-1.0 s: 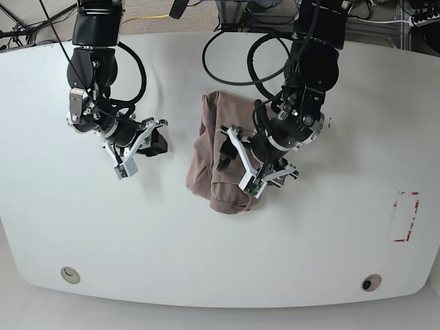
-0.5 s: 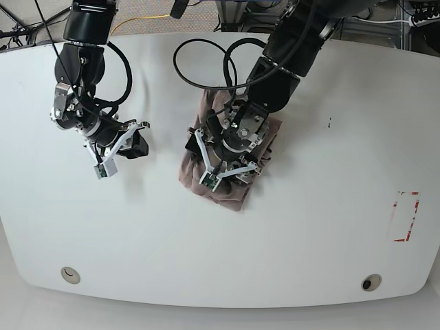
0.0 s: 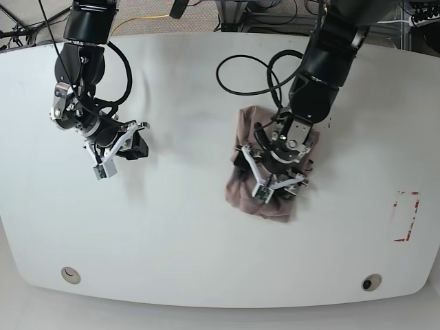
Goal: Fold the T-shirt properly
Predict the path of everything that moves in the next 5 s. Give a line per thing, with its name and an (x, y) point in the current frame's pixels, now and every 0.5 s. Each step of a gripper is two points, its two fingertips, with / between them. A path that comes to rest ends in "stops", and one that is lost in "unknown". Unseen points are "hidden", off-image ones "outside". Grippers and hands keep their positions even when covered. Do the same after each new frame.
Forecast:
folded mauve T-shirt: (272, 164) (378, 145) (428, 128) stops
robot's left gripper: (273, 192)/(246, 179) (382, 173)/(357, 160) (437, 159)/(415, 148) (437, 192)/(415, 176) (394, 216)/(365, 204) (356, 165)/(322, 152) (335, 68)/(303, 56) (314, 11)/outside outside outside (317, 5)/(297, 2)
robot's right gripper: (145, 158)/(138, 160) (145, 159)/(138, 161) (145, 156)/(138, 158) (138, 157)/(130, 159) (126, 163)/(118, 165) (125, 125)/(117, 128) (124, 65)/(116, 67) (132, 11)/(124, 13) outside outside (172, 2)/(166, 2)

